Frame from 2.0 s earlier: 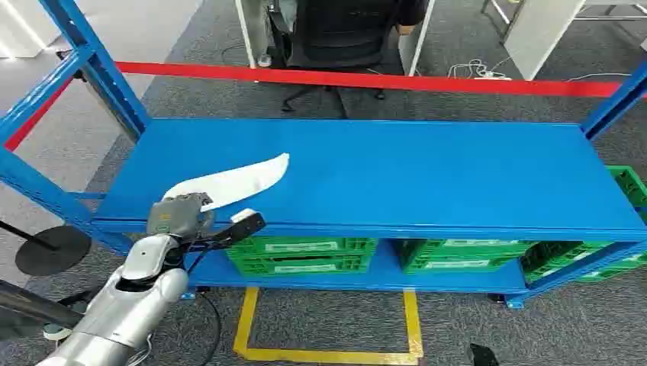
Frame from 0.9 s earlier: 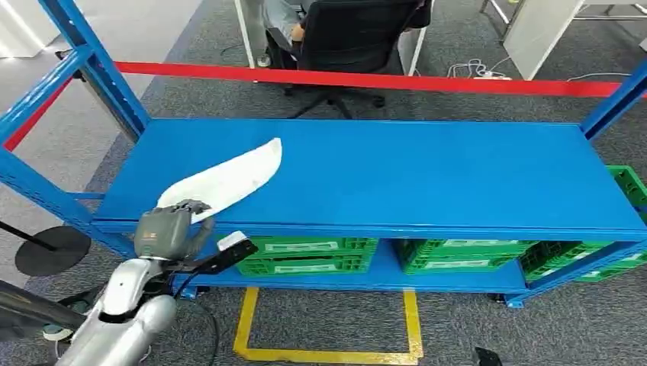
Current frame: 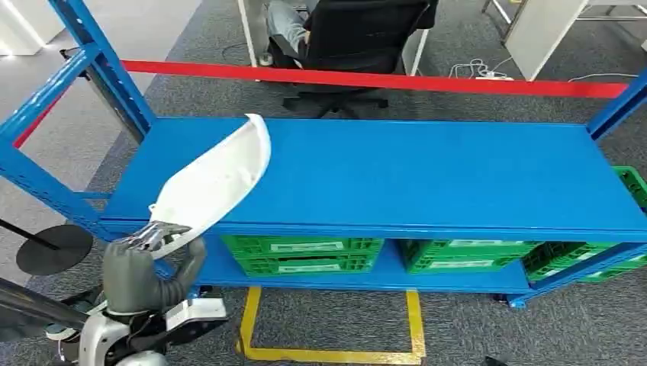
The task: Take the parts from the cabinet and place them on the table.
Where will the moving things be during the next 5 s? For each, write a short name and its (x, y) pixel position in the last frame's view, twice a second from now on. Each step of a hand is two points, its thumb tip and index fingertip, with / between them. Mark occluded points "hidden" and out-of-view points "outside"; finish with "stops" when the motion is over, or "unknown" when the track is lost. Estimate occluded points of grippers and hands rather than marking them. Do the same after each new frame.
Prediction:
white curved plastic cover: (210, 185) (190, 195) (175, 196) (172, 194) (169, 192) (182, 190) (199, 187) (216, 184) (228, 184) (243, 182) (254, 182)
left robot hand: (192, 237)/(190, 228) (178, 252)/(175, 244) (165, 254)/(160, 247) (162, 252)/(157, 245) (160, 251)/(153, 243) (170, 248)/(164, 240) (184, 244)/(179, 236) (197, 241)/(193, 233) (209, 242)/(205, 234) (219, 239)/(216, 230) (227, 237)/(226, 228)

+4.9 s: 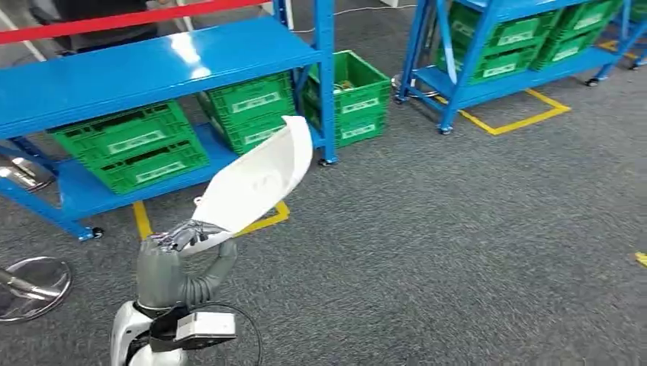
white curved plastic cover: (253, 182) (259, 180) (263, 182) (268, 183) (273, 188) (279, 193) (271, 200) (251, 196) (256, 191) (283, 184) (277, 175)
left robot hand: (226, 239)/(225, 230) (229, 233)/(227, 223) (233, 236)/(231, 227) (238, 238)/(236, 229) (243, 244)/(241, 234) (249, 246)/(246, 237) (241, 251)/(236, 242) (226, 248)/(220, 238) (229, 244)/(224, 234) (250, 237)/(245, 228) (245, 229)/(238, 218)

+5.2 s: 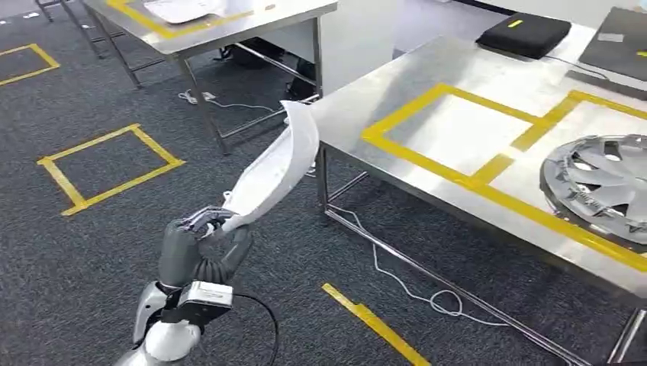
white curved plastic cover: (275, 171) (239, 156) (231, 152) (228, 150) (233, 149) (249, 147) (260, 142) (268, 136) (277, 129) (273, 172) (269, 176)
left robot hand: (243, 225)/(236, 214) (217, 216)/(204, 204) (211, 213)/(198, 202) (209, 210)/(195, 199) (214, 207)/(201, 196) (228, 200)/(219, 189) (239, 189)/(233, 177) (249, 177)/(247, 166) (259, 165)/(261, 154) (263, 188)/(270, 177) (282, 201)/(292, 175)

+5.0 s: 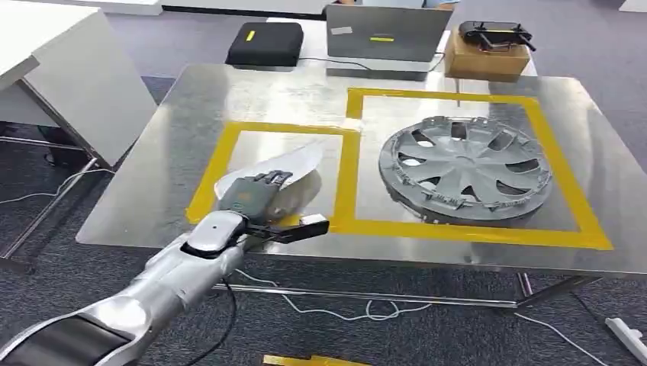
white curved plastic cover: (269, 176) (263, 177) (267, 180) (253, 180) (228, 177) (239, 158) (237, 139) (240, 121) (246, 103) (270, 82) (312, 64)
left robot hand: (282, 201)/(292, 175) (284, 218)/(250, 164) (139, 239)/(112, 184) (129, 241)/(100, 188) outside outside outside outside outside outside outside

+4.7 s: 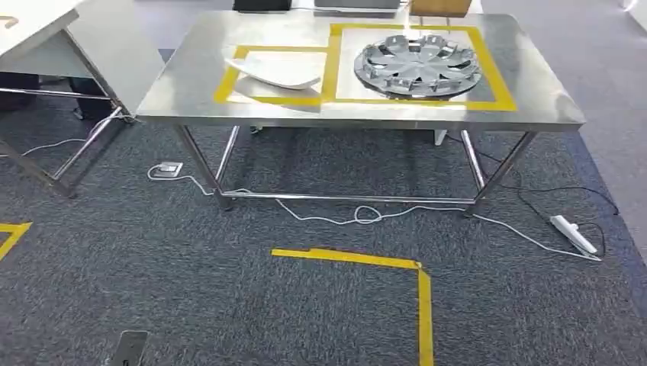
white curved plastic cover: (274, 74) (337, 58) (400, 49) (471, 53) (546, 56) hidden hidden hidden hidden hidden hidden

